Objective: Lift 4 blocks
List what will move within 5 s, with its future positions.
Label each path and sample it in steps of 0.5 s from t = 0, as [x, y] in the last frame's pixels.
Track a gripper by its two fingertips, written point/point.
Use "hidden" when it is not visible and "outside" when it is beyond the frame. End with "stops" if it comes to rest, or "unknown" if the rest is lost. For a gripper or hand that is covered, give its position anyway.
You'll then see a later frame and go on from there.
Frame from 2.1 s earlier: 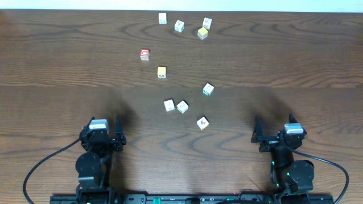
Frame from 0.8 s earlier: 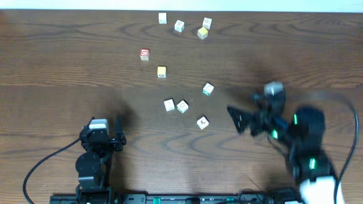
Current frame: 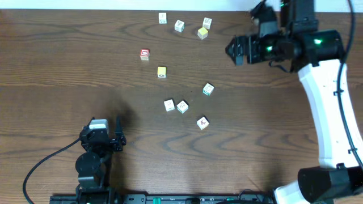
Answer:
robot's right gripper: [226, 55]/[253, 50] [220, 58]/[248, 51] [200, 97]/[221, 87] [200, 95]/[216, 81] [203, 90]/[213, 77] [204, 93]/[214, 81] [205, 91]/[215, 81] [203, 83]/[215, 70] [205, 87]/[216, 74] [206, 90]/[215, 79] [209, 88]/[212, 84]

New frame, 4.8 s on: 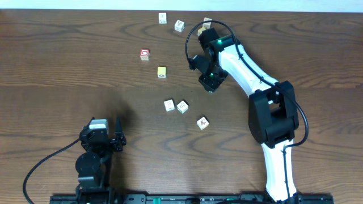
white block with green side: [210, 87] hidden hidden hidden hidden hidden hidden hidden [214, 129] [212, 129] [208, 130]
white block with red drawing: [202, 123] [202, 123] [202, 123] [202, 123] [200, 124] [198, 126] stops
robot's right gripper: [208, 89]/[213, 83] [210, 87]/[212, 86] [222, 73]/[226, 72] [233, 113]/[240, 113] [214, 116]/[219, 115] [204, 124]/[209, 123] [203, 129]/[219, 126] [206, 116]/[217, 114] [223, 115]/[223, 115] [223, 128]/[223, 128] [214, 129]/[214, 129]

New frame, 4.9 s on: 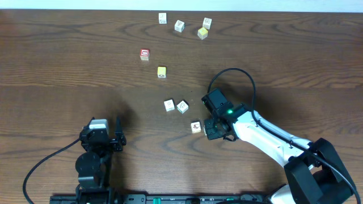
robot's right gripper: [215, 130]/[215, 130] [210, 124]/[210, 124] [218, 135]/[218, 135] [211, 137]/[211, 137] [207, 134]/[207, 134] [206, 135]/[206, 135] [214, 135]/[214, 135] [212, 129]/[212, 129] [210, 130]/[210, 130] [210, 130]/[210, 130] [213, 137]/[213, 137]

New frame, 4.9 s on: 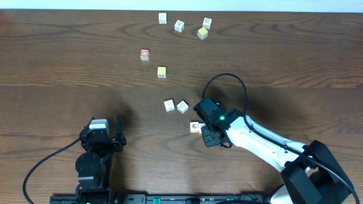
robot's left gripper: [94, 118]/[116, 117] [94, 118]/[116, 117] [94, 118]/[116, 117] [94, 118]/[116, 117] [94, 118]/[116, 117] [94, 118]/[116, 117] [87, 116]/[110, 114] [99, 107]/[122, 110] [114, 75]/[135, 80] [150, 83]/[170, 88] [158, 99]/[173, 100]
robot's right gripper: [215, 136]/[215, 136] [208, 139]/[208, 139] [205, 136]/[205, 136] [205, 135]/[205, 135] [204, 134]/[204, 134] [219, 143]/[219, 143] [197, 99]/[225, 97] [238, 58]/[273, 58] [282, 77]/[322, 84] [295, 78]/[332, 89] [287, 90]/[318, 100]

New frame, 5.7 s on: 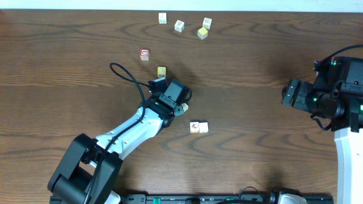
robot's left gripper: [160, 107]/[174, 102] [160, 104]/[173, 99] [163, 104]/[171, 101] [163, 104]/[170, 102] [158, 103]/[166, 102] [170, 116]/[178, 115] [181, 116]/[188, 116] [181, 120]/[189, 120] stops

